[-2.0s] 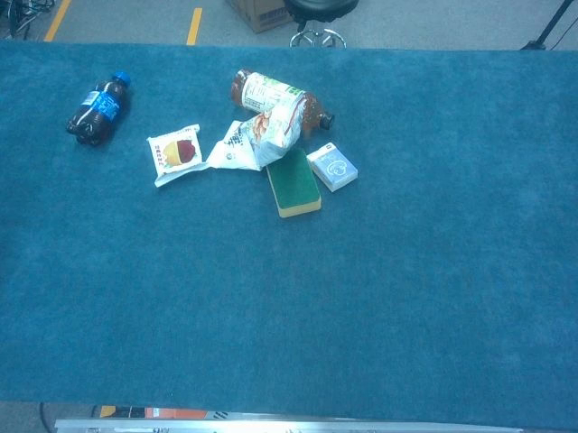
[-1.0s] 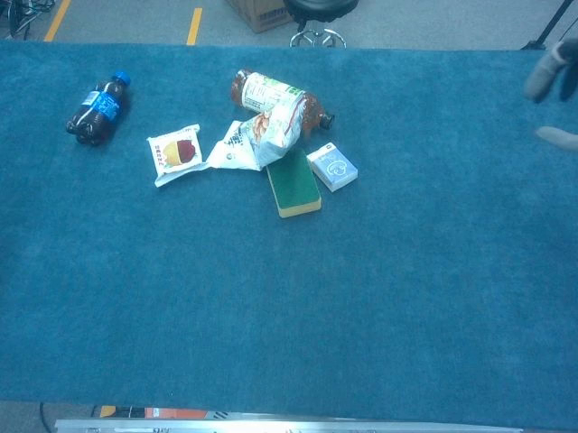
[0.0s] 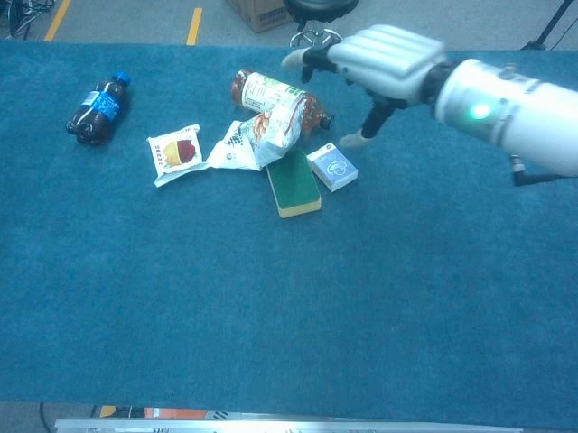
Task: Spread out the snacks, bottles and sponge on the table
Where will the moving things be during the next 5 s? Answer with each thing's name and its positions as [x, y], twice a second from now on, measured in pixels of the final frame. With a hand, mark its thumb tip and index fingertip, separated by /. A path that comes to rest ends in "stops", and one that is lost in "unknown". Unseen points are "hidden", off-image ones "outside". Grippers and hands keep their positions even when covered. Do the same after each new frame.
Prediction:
large white nut snack bag: [261, 138] [261, 138] [258, 141] [259, 136] [207, 149] [206, 238] [255, 259] [269, 270] stops
left robot hand: outside outside outside outside outside outside outside outside [28, 168]/[68, 123] [94, 171]/[136, 125] [137, 176]/[180, 123]
right robot hand: [341, 143]/[284, 64] [289, 151]/[235, 93] [292, 160]/[250, 115] [287, 149]/[260, 118] [259, 160]/[215, 124] [265, 244]/[208, 216] [283, 266]/[193, 215] [309, 234]/[218, 160] [403, 150]/[338, 52] [469, 128]/[417, 21] [496, 127]/[449, 17]

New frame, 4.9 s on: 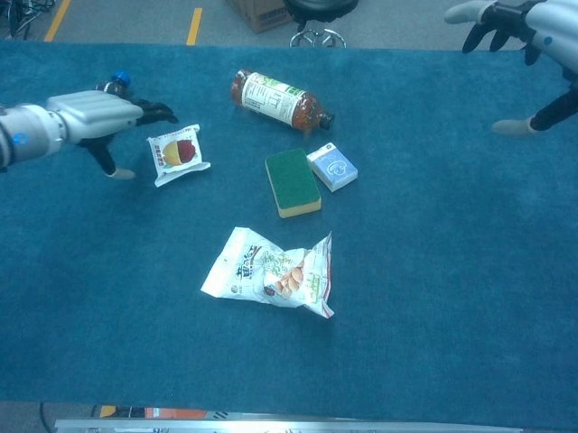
small white pastry packet: [177, 154] [178, 154] [172, 164] [157, 167] [145, 198] [157, 246] [163, 257] stops
left robot hand: [133, 175]/[176, 121] [154, 181]/[196, 131] [154, 185]/[191, 149] [137, 186]/[174, 149] [123, 218]/[163, 178] [131, 260]/[176, 208] [121, 244]/[166, 179] [57, 215]/[102, 138] [8, 204]/[44, 134] [0, 212]/[17, 145] [0, 222]/[9, 155]
right robot hand: [494, 127]/[446, 17] [505, 127]/[461, 17] [512, 124]/[471, 12] [508, 125]/[465, 14] [504, 129]/[462, 18] [508, 132]/[468, 22] [502, 128]/[461, 23] [455, 122]/[415, 28] [384, 117]/[350, 38] [334, 119]/[308, 44] [321, 123]/[301, 55]

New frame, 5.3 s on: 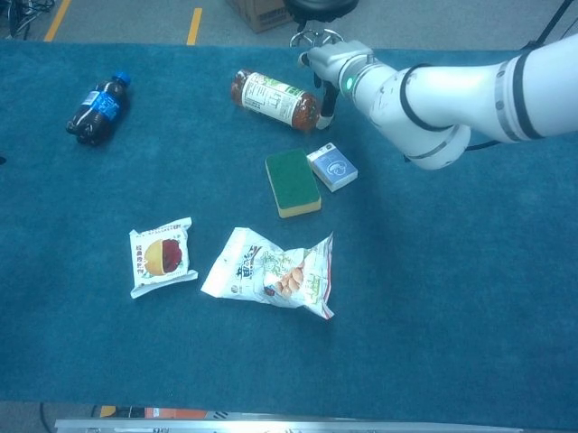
tea bottle with green-white label: [279, 101] [279, 101] [278, 103] [281, 107] [284, 110] [284, 111] [284, 111] [284, 111] [285, 105] [257, 112] [207, 140]
left robot hand: [0, 227]/[5, 161] [0, 240]/[12, 172] [0, 249]/[18, 180] [0, 256]/[23, 186] [0, 262]/[33, 191] [0, 268]/[35, 197] [0, 274]/[31, 203] [0, 277]/[25, 207] [0, 279]/[24, 208] [0, 279]/[33, 208] [0, 280]/[25, 208]
right robot hand: [318, 125]/[301, 62] [308, 129]/[294, 72] [307, 131]/[293, 83] [320, 127]/[309, 91] [338, 123]/[329, 94] [328, 122]/[313, 74] [307, 128]/[290, 73] [300, 134]/[285, 86] [302, 127]/[289, 85] [277, 123]/[257, 88] [229, 149]/[203, 115]

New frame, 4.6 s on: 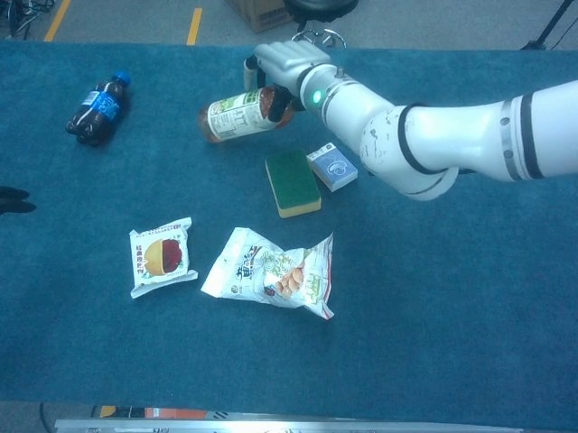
tea bottle with green-white label: [249, 114] [196, 147] [184, 174] [190, 185] [190, 186] [190, 186] [190, 186] [190, 186] [189, 178] [183, 154] [168, 126]
left robot hand: [0, 280]/[35, 208] [0, 280]/[23, 208] [0, 277]/[16, 206] [0, 261]/[28, 181] [47, 249]/[96, 164] [115, 232]/[165, 156] [159, 215]/[195, 148] [172, 211]/[196, 156] [171, 203]/[189, 156] [167, 178]/[178, 132] [157, 147]/[159, 105]
right robot hand: [271, 123]/[249, 89] [219, 156]/[192, 121] [202, 167]/[173, 131] [226, 137]/[195, 91] [328, 85]/[297, 29] [429, 73]/[403, 2] [469, 84]/[445, 0] [482, 87]/[461, 0] [490, 89]/[470, 1] [495, 91]/[476, 1] [502, 90]/[482, 0]

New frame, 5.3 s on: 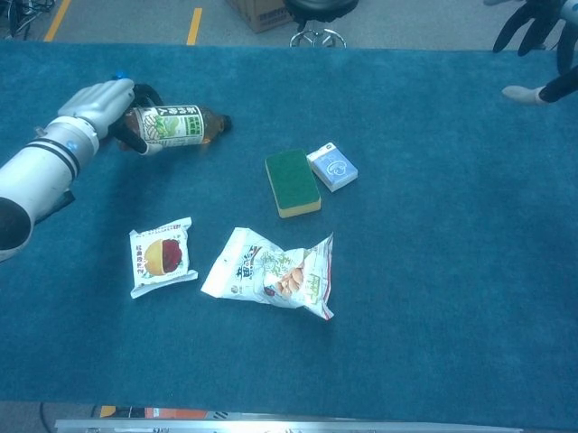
green and yellow sponge: [294, 183] [294, 183] [294, 183] [294, 183] [294, 183] [294, 183] [294, 183] [293, 183] [294, 183] [303, 178] [335, 149]
light blue tissue pack: [332, 167] [332, 167] [332, 167] [332, 167] [332, 167] [332, 167] [332, 167] [332, 167] hidden hidden [350, 163]
left robot hand: [161, 148]/[163, 106] [154, 151]/[162, 90] [155, 150]/[170, 79] [147, 156]/[167, 74] [89, 147]/[101, 49] [44, 156]/[55, 51] [22, 167]/[33, 61] [7, 174]/[17, 69] [5, 176]/[14, 71] [7, 178]/[15, 73] [10, 180]/[21, 75]
right robot hand: [504, 91]/[485, 2] [508, 92]/[489, 2] [515, 88]/[498, 0] [503, 104]/[473, 18] [445, 146]/[395, 54] [374, 179]/[313, 100] [332, 199]/[272, 133] [312, 210]/[256, 153] [312, 211]/[261, 157] [316, 202]/[273, 150] [347, 175]/[310, 116]

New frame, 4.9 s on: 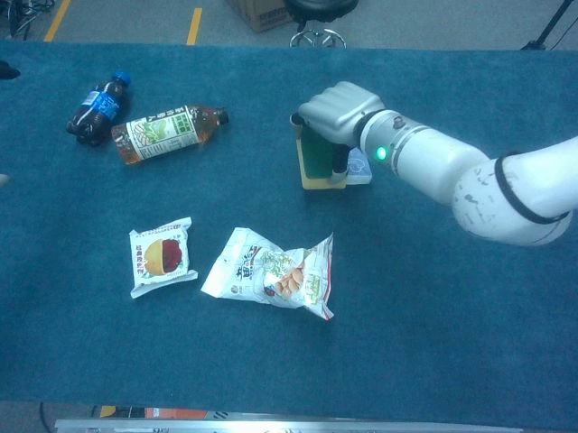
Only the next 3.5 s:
green and yellow sponge: [321, 155] [392, 126] [416, 131] [405, 137] [404, 152] stops
left robot hand: [8, 179]/[19, 74] [19, 184]/[31, 81] [21, 188]/[34, 87] [15, 187]/[27, 86] [11, 182]/[21, 79] outside outside outside
right robot hand: [333, 180]/[294, 122] [402, 152]/[370, 91] [426, 157]/[391, 95] [417, 158]/[371, 93] [425, 148]/[386, 72] [480, 117]/[452, 23] outside outside

